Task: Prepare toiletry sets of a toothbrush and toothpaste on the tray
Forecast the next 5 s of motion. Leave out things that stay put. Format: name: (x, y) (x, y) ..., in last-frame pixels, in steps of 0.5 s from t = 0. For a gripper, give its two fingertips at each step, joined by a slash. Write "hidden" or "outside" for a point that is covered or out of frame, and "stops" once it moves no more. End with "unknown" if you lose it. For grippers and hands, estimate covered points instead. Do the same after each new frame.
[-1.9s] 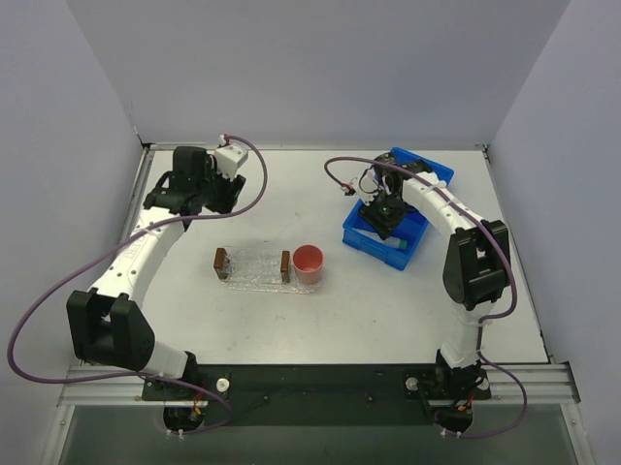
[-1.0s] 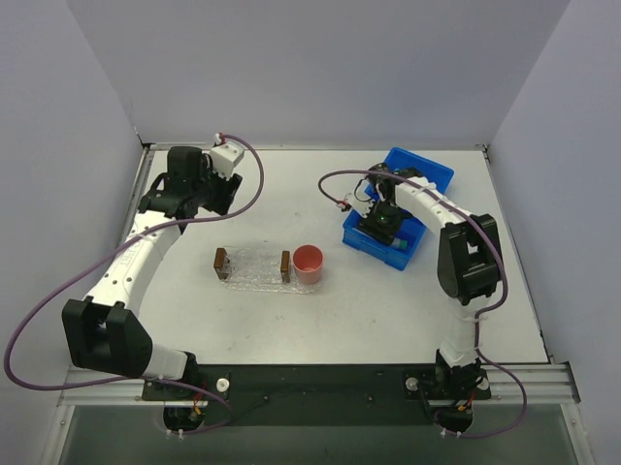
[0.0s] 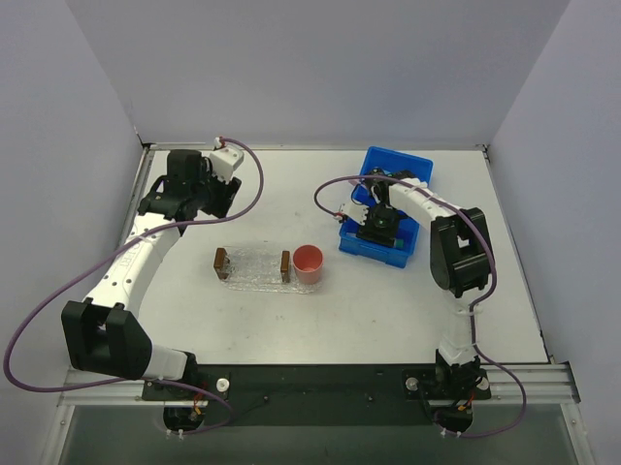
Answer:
white toothpaste tube with green cap: (376, 239) (376, 239) (376, 239) (376, 239) (373, 230) (376, 215) (352, 185) hidden hidden hidden hidden
robot's left gripper: (212, 192)/(231, 204) (213, 193)/(233, 205) (214, 190)/(233, 202) (215, 188)/(234, 200) (217, 184)/(236, 196) (221, 180)/(240, 192) (247, 147)/(264, 153) (263, 143)/(274, 136) (268, 151)/(278, 143) (280, 155)/(286, 150) (282, 162)/(285, 160)
robot's right gripper: (383, 251)/(385, 240) (382, 251)/(385, 241) (382, 251)/(384, 246) (382, 250)/(384, 246) (380, 240)/(381, 236) (382, 228)/(384, 225) (358, 184)/(360, 181) (329, 178)/(331, 174) (319, 179)/(321, 175) (311, 183)/(314, 179) (310, 182)/(312, 178)

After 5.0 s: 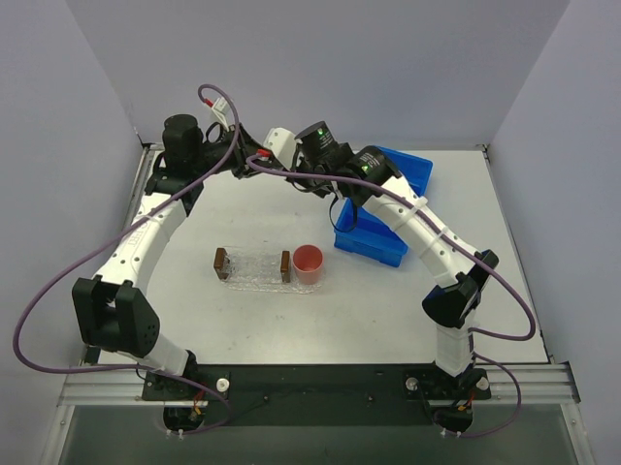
white toothpaste tube with green cap: hidden hidden hidden (236, 196) (224, 229) (220, 241) (220, 236) (221, 240) stops
robot's left gripper: (282, 162)/(285, 160) (282, 159)/(282, 159) (254, 156)/(254, 156) (225, 187)/(225, 187) (214, 223)/(214, 223) (212, 237)/(212, 237) (213, 230)/(213, 230) (214, 235)/(214, 235) stops
robot's right gripper: (309, 182)/(311, 178) (308, 181)/(311, 176) (307, 199)/(315, 182) (338, 177)/(349, 163) (341, 180)/(353, 166) stops

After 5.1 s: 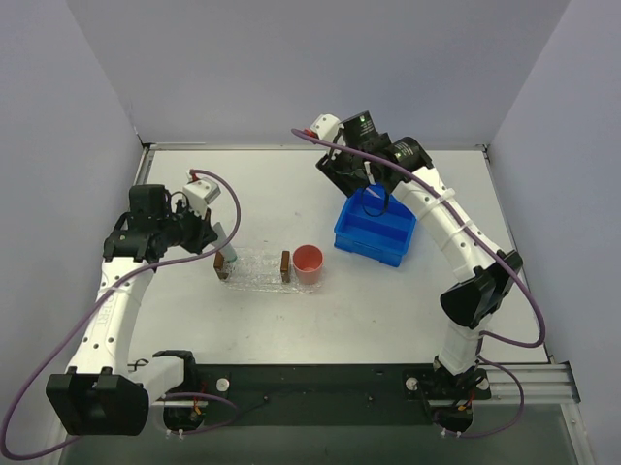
white toothpaste tube with green cap: (223, 242) (226, 243) (227, 243) (227, 243) (226, 243) (226, 245) (227, 246) (228, 247) (229, 250) stops
robot's left gripper: (216, 236)/(216, 236) (220, 236)/(220, 236) (220, 236)/(220, 236) (220, 236)/(220, 236) (219, 236)/(219, 236) (220, 240)/(220, 240) (221, 240)/(221, 240) (222, 240)/(222, 240) (224, 243)/(224, 243) stops

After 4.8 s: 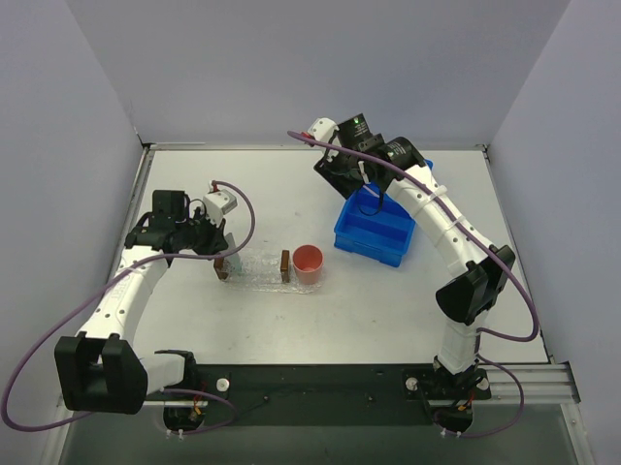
robot's left gripper: (227, 246)/(227, 246) (228, 245)/(230, 247) (223, 244)/(233, 253) (215, 229)/(233, 245) (209, 203)/(234, 222) (205, 191)/(233, 207) (200, 198)/(229, 213) (195, 195)/(225, 210) (195, 191)/(225, 206) (197, 194)/(226, 209) (200, 196)/(229, 211)
robot's right gripper: (339, 186)/(350, 174) (340, 186)/(351, 173) (340, 187)/(350, 174) (340, 187)/(351, 173) (346, 186)/(366, 168) (367, 171)/(388, 160) (378, 172)/(398, 166) (375, 175)/(395, 170) (373, 190)/(389, 187) (371, 208)/(386, 200) (362, 224)/(372, 213)

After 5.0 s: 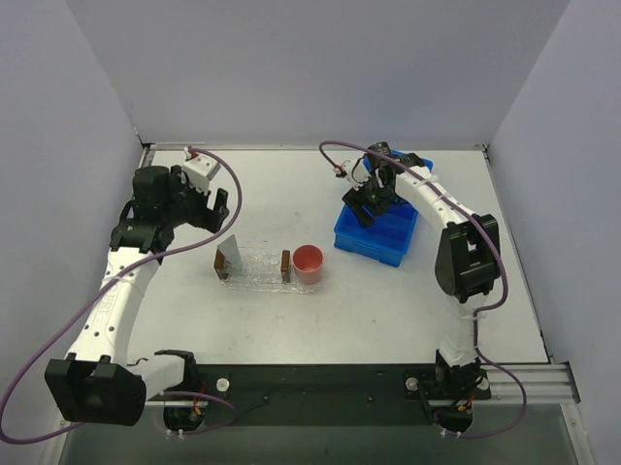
blue compartment bin: (384, 203) (384, 203) (385, 208) (395, 227) (399, 241) stops
pink toothbrush: (364, 185) (364, 185) (365, 190) (376, 207) (380, 220) (378, 228) hidden (377, 229) stops
robot's right gripper: (362, 226)/(372, 215) (365, 226)/(369, 220) (370, 232)/(370, 231) (380, 253)/(380, 253) (384, 268)/(384, 268) (382, 275)/(383, 272) (376, 247)/(381, 237) (392, 209)/(401, 202) (392, 213)/(402, 207) stops

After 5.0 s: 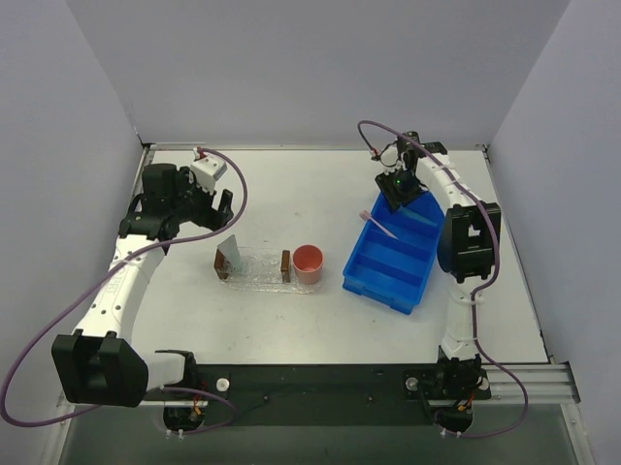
blue toothpaste tube: (416, 215) (416, 215) (416, 215) (416, 215) (416, 215) (416, 215) (417, 219) (417, 223) (417, 223) (418, 220) (418, 200)
robot's left gripper: (206, 199)/(233, 215) (207, 199)/(233, 215) (208, 201)/(234, 216) (208, 196)/(234, 212) (207, 196)/(233, 211) (206, 196)/(232, 212) (206, 197)/(232, 213) (205, 195)/(231, 211) (205, 194)/(231, 210) (206, 190)/(233, 207) (213, 174)/(239, 188)
robot's right gripper: (392, 211)/(400, 207) (394, 203)/(401, 199) (395, 205)/(402, 201) (395, 212)/(403, 208) (397, 213)/(405, 208) (396, 214)/(404, 208) (396, 215)/(402, 210) (399, 220)/(404, 216) (401, 220)/(402, 219) (402, 214)/(402, 213) (408, 194)/(409, 193)

